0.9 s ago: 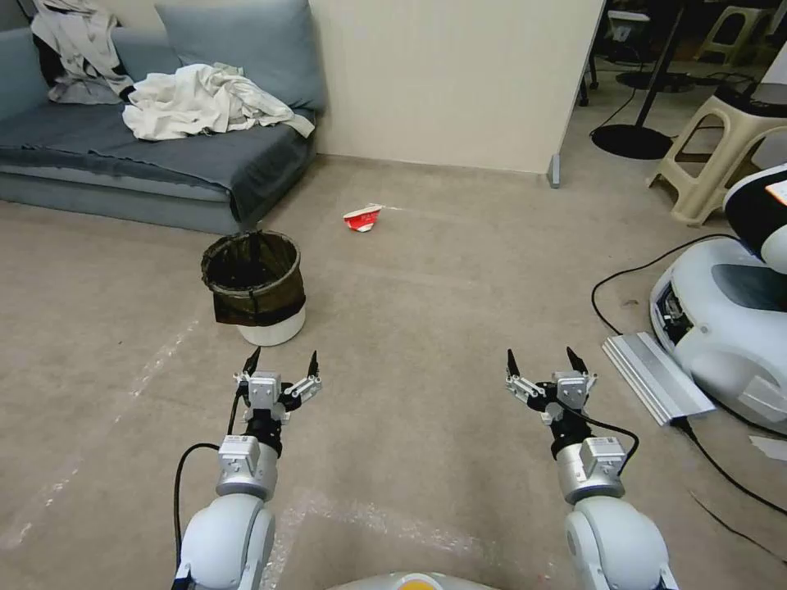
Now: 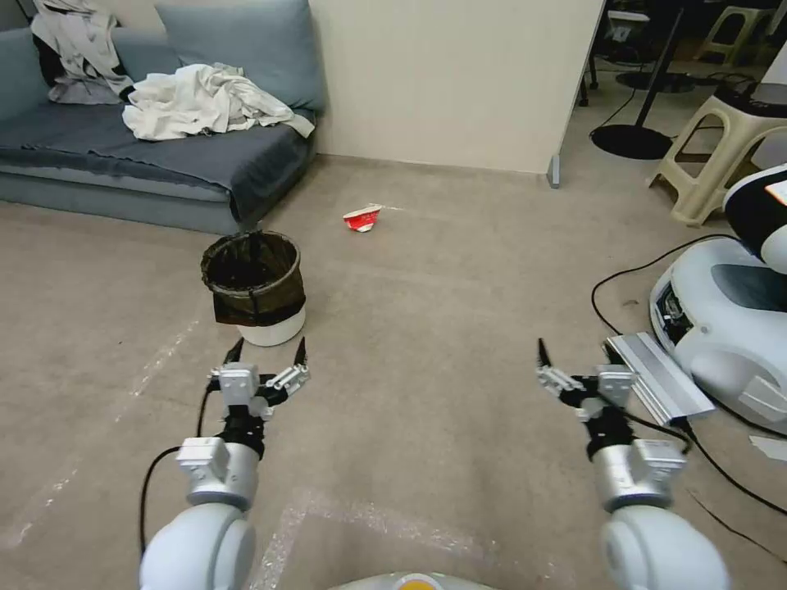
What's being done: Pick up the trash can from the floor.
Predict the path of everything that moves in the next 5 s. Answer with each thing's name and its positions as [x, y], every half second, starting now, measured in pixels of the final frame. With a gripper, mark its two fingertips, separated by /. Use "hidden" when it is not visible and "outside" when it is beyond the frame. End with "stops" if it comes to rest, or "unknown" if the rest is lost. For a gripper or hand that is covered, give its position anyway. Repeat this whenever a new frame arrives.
white trash can with black liner: [256, 288] [256, 288] [263, 285] [292, 279] [321, 274] [353, 270] [368, 271] [365, 288] [362, 308] [358, 342] [355, 375]
robot's left gripper: [245, 340]/[305, 338] [232, 339]/[298, 336] [229, 345]/[295, 341] [226, 349]/[292, 343] [224, 349]/[290, 343] [222, 348]/[289, 343] [214, 347]/[282, 341] stops
robot's right gripper: [604, 338]/[540, 335] [665, 319]/[588, 312] [658, 318]/[583, 312] [652, 316]/[578, 312] [648, 315]/[575, 312] [646, 315]/[574, 313] [641, 314]/[569, 314] [638, 314]/[567, 315] stops

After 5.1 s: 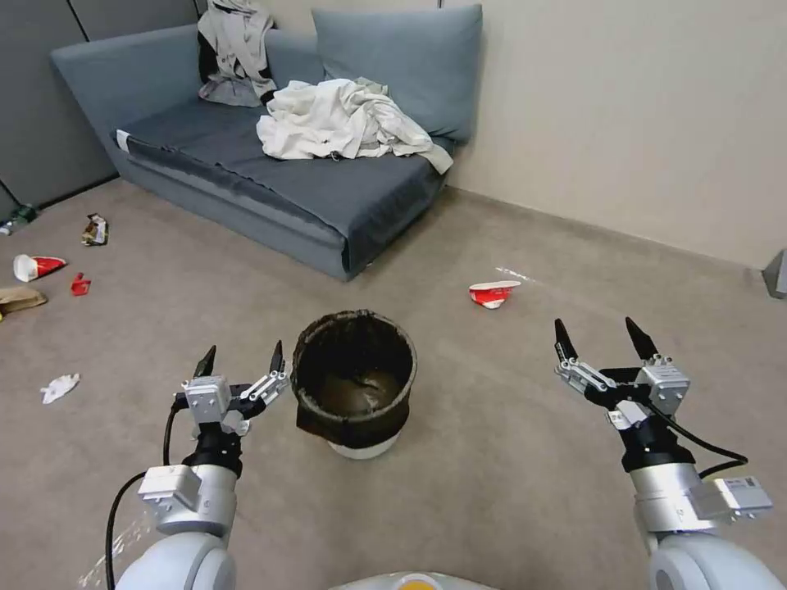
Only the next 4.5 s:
white trash can with black liner: [354, 382] [354, 391] [354, 391] [354, 391] [354, 391] [356, 390] [353, 382] [344, 362] [334, 343] [337, 345]
robot's left gripper: [217, 348]/[282, 341] [251, 357]/[305, 348] [281, 366]/[329, 356] [284, 378]/[327, 367] [296, 383]/[322, 374] [309, 378]/[311, 377] [308, 371]/[309, 370] [292, 346]/[293, 345] [279, 336]/[280, 336] [281, 338]/[282, 337]

